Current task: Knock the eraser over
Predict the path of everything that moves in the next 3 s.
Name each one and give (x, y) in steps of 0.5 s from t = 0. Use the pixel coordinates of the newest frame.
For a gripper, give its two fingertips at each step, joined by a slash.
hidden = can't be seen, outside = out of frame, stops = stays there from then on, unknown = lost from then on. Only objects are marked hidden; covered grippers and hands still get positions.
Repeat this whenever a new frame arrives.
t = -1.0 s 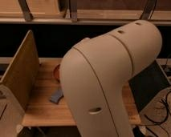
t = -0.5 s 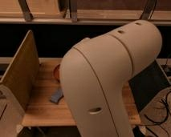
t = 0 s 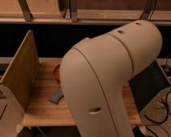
robot gripper: (85, 77)/(94, 77) (85, 77)/(94, 77) (85, 77)/(94, 77) (84, 77)/(92, 77) (83, 78)/(91, 78) (82, 84)/(90, 84) (85, 88)/(94, 88)

